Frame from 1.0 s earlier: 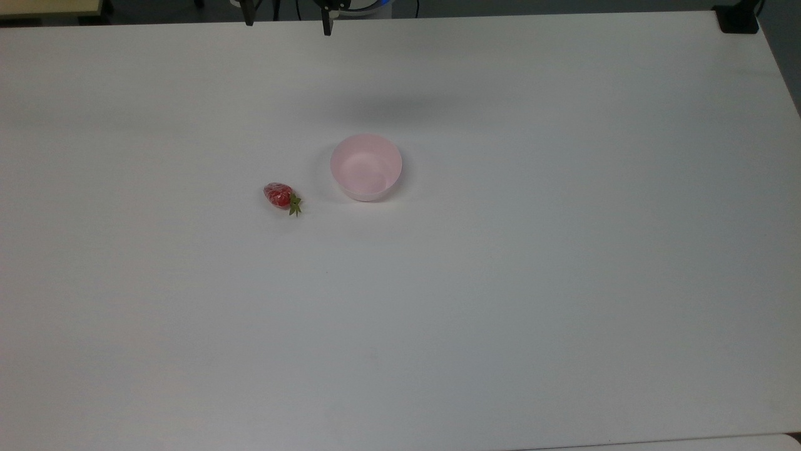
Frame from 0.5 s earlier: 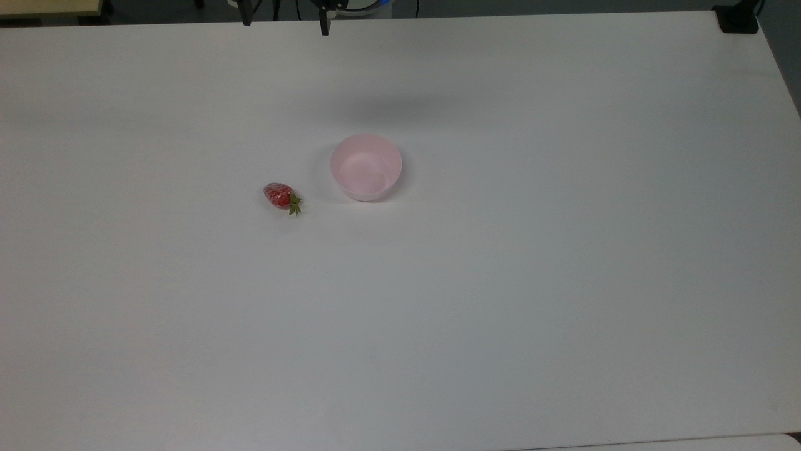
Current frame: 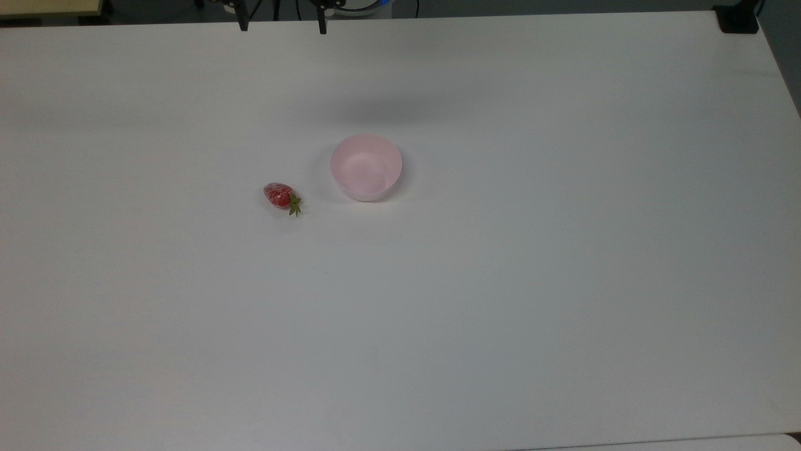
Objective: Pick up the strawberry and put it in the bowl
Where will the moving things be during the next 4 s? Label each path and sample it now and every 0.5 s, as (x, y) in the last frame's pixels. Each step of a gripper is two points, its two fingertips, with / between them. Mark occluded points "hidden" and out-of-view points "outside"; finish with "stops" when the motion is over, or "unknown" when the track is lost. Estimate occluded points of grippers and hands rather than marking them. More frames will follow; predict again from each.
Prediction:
red strawberry: (283, 198) (283, 198) (283, 198) (283, 198) (288, 201) (314, 170) (351, 164) (372, 172) (370, 172)
gripper: (248, 24)/(318, 24) (223, 95)/(285, 90) (222, 169)/(277, 158) (240, 199)/(292, 187) (279, 208)/(301, 203) (302, 176)/(325, 170) (341, 166)/(364, 161) (339, 169)/(386, 160) (292, 92)/(357, 90)

